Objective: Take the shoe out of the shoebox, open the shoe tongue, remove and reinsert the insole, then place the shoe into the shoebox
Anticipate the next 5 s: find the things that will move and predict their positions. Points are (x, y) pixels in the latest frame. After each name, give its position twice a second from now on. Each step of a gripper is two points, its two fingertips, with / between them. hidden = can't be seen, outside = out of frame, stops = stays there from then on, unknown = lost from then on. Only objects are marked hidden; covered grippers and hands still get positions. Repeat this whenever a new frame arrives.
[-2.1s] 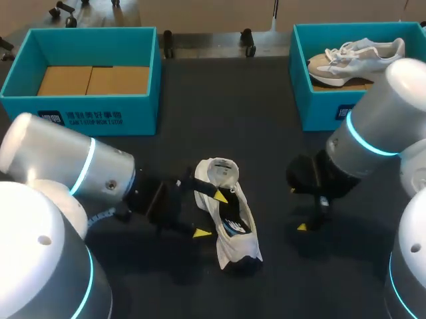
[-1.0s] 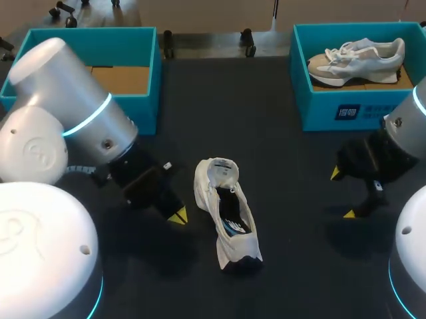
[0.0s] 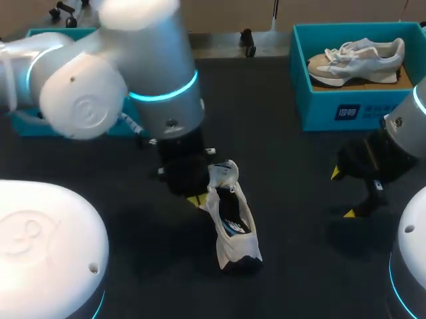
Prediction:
robot's left gripper: (200, 202)/(199, 202) (216, 201)/(215, 201) (226, 208)/(225, 208) (229, 221)/(228, 221) (232, 228)/(231, 228) (223, 228)/(222, 228) (226, 234)/(226, 234) (229, 243)/(229, 243) (225, 248)/(225, 248) (234, 250)/(233, 250) (240, 251)/(240, 251)

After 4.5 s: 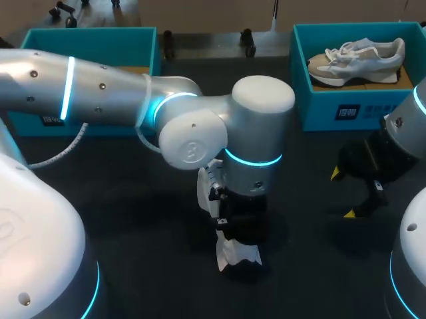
robot's left gripper: (234, 250)/(233, 250) (240, 251)/(240, 251) (243, 245)/(242, 245) (242, 233)/(242, 233) (235, 221)/(234, 221) (233, 221)/(232, 222) (242, 213)/(214, 220) (249, 209)/(213, 218) (245, 200)/(209, 210) (241, 181)/(206, 193) (226, 147)/(195, 158)

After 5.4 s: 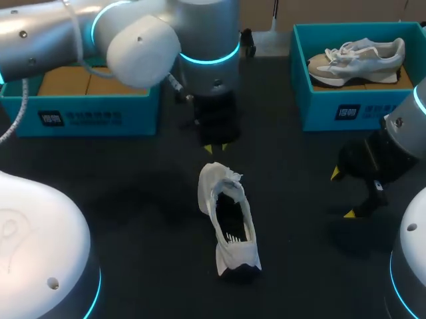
robot's left gripper: (220, 146)/(210, 149) (227, 174)/(222, 175) (230, 196)/(223, 197) (226, 204)/(218, 206) (235, 203)/(224, 207) (236, 195)/(208, 215) (237, 207)/(216, 233) (230, 209)/(230, 242) (235, 222)/(240, 258) (237, 237)/(242, 272) (239, 246)/(247, 282)

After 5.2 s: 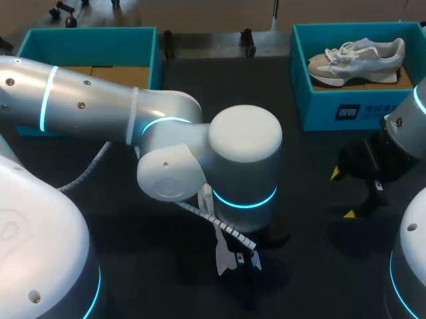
white sneaker with black logo: (228, 221) (228, 221) (221, 192) (213, 163) (195, 116) (164, 62) (146, 29) (143, 21) (135, 13) (91, 3) (86, 2)
robot's left gripper: (238, 248)/(246, 283) (240, 257)/(245, 275) (242, 254)/(244, 260) (229, 212)/(230, 218) (200, 156)/(200, 161) (158, 91)/(156, 95) (130, 45)/(129, 48) (132, 43)/(130, 46) (125, 39)/(123, 41) (75, 19)/(73, 22) (76, 16)/(74, 18)

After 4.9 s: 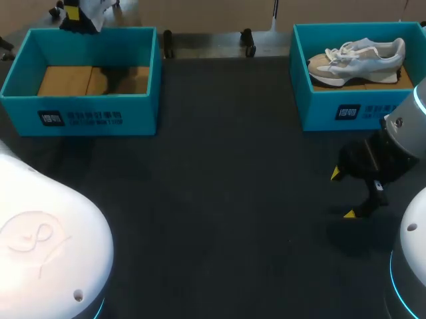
white sneaker with black logo: (92, 2) (64, 2) (60, 7) (68, 19) (73, 26) (75, 38) (76, 50) (78, 62) (78, 66) (84, 72) (87, 83)
robot's left gripper: (76, 16)/(74, 18) (51, 18)/(49, 20) (33, 20)/(28, 22) (17, 27)/(11, 28) (16, 28)/(9, 27) (11, 30)/(5, 29) (21, 41)/(14, 40) (24, 56)/(18, 55) (22, 57)/(16, 56) (30, 67)/(24, 66) (33, 81)/(27, 80)

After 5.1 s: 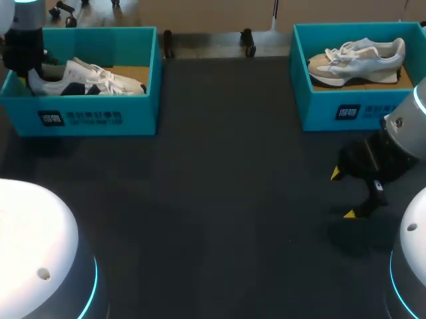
robot's left gripper: (34, 85)/(28, 84) (39, 95)/(33, 94) (45, 100)/(39, 99) (47, 101)/(38, 100) (56, 90)/(28, 89) (45, 75)/(13, 73) (29, 70)/outside (27, 77)/outside stops
robot's right gripper: (348, 216)/(336, 182) (348, 216)/(336, 182) (348, 216)/(336, 182) (348, 216)/(336, 182) (348, 216)/(336, 182) (348, 216)/(336, 182) (348, 216)/(336, 182) (348, 215)/(337, 182) (367, 181)/(367, 152) (372, 149)/(376, 122) (383, 96)/(398, 72)

